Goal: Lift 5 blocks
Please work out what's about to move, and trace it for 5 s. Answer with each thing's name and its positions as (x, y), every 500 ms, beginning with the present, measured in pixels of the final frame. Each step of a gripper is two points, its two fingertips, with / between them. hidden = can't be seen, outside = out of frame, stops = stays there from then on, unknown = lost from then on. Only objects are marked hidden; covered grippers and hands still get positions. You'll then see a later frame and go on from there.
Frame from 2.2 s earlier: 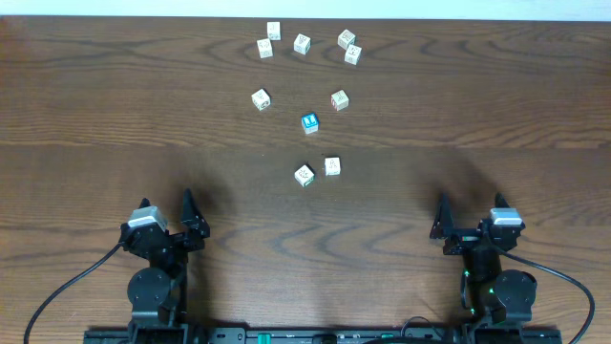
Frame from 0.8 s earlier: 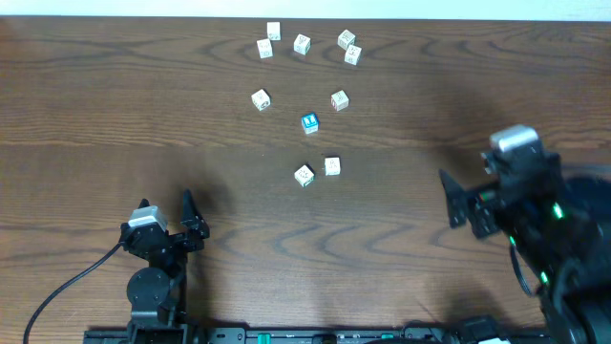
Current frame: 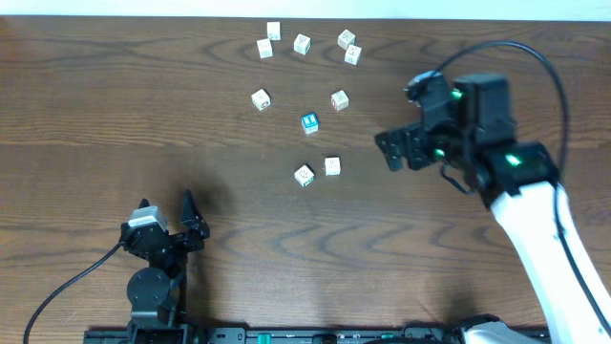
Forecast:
robot's right gripper: (372, 138)/(416, 122) (315, 174)/(353, 161) (314, 167)/(352, 162) (314, 160)/(349, 156) (326, 152)/(355, 151) (326, 162)/(348, 161) (330, 162)/(338, 162) (364, 149)/(376, 148) (418, 225)/(429, 226) (358, 206)/(368, 206) (348, 216)/(357, 216)

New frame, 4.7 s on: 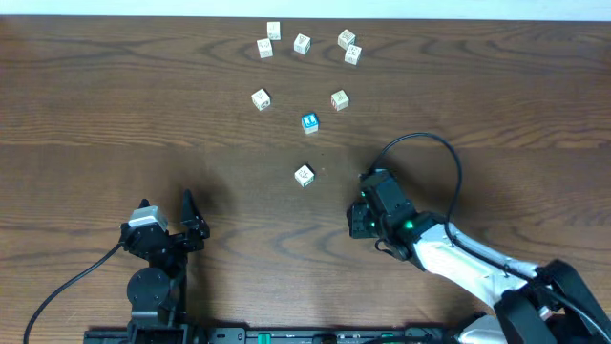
robot's right gripper: (351, 214)/(360, 214) (343, 218)/(358, 217) (340, 215)/(360, 213) (348, 224)/(368, 221) (345, 227)/(371, 220) (331, 223)/(364, 209) (312, 146)/(353, 132) (332, 103)/(364, 91) (333, 104)/(354, 93) (332, 102)/(352, 91) (337, 97)/(343, 94)

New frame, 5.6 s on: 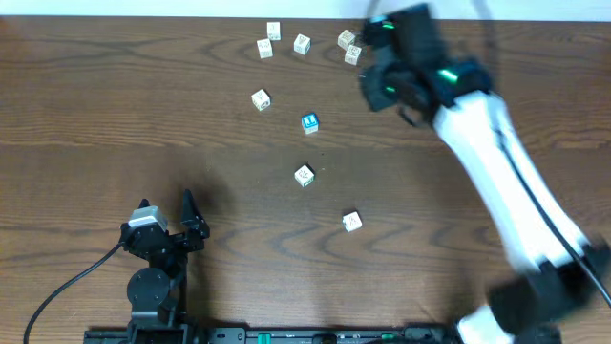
white block with green markings: (352, 222) (352, 222) (352, 222) (343, 224) (334, 227) (325, 229) stops
white block with red markings: hidden hidden (385, 223) hidden hidden hidden (359, 234) (359, 234) (359, 234) (356, 234) (349, 234)
robot's right gripper: (373, 83)/(383, 79) (428, 211)/(438, 211) (383, 217)/(392, 217) (351, 219)/(359, 217) (340, 227)/(371, 222) (347, 224)/(383, 218) (340, 174)/(369, 166) (383, 210)/(383, 210) (377, 243)/(377, 243) (366, 237)/(366, 237) (355, 231)/(355, 231)

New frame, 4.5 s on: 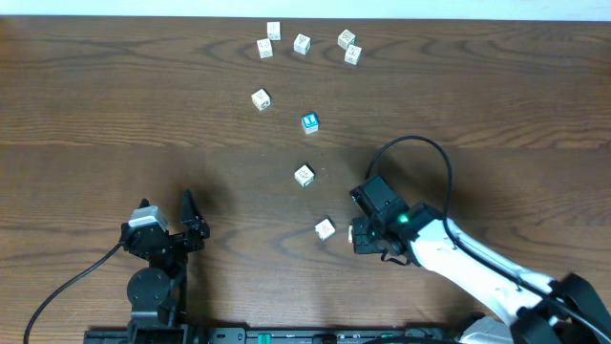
white block with red markings: (356, 234) (349, 234) (342, 233) (342, 233) (342, 232) (340, 229) (338, 227) hidden hidden hidden hidden
robot's right gripper: (366, 237)/(366, 237) (355, 231)/(355, 231) (349, 223)/(349, 223) (370, 243)/(370, 243) (350, 249)/(350, 249) (344, 241)/(344, 241) (336, 240)/(336, 240) (331, 235)/(331, 235) (328, 243)/(328, 243) (322, 249)/(322, 249) (315, 239)/(315, 239)

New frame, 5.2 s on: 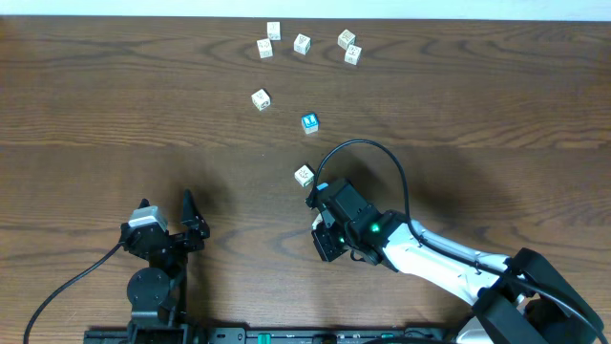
robot's right gripper: (316, 236)/(316, 236) (320, 232)/(320, 232) (323, 240)/(323, 240) (331, 234)/(331, 234) (333, 242)/(333, 242) (356, 237)/(356, 237) (350, 219)/(350, 219) (346, 214)/(346, 214) (355, 215)/(356, 215) (336, 158)/(371, 150) (300, 121)/(330, 109)

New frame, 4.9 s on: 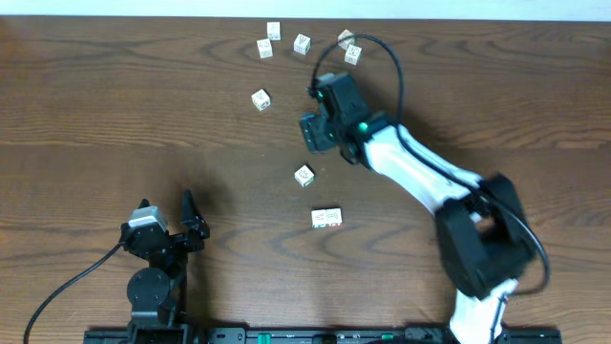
blue-topped letter block: (309, 123) hidden hidden hidden hidden hidden hidden hidden hidden hidden (360, 215)
robot's right gripper: (306, 127)/(338, 115) (305, 126)/(324, 117) (313, 125)/(320, 122) (352, 113)/(363, 109) (406, 226)/(417, 226) (374, 222)/(384, 222) (362, 224)/(371, 224) (357, 217)/(367, 216) (353, 215)/(365, 214) (344, 217)/(375, 213) (367, 203)/(377, 201)

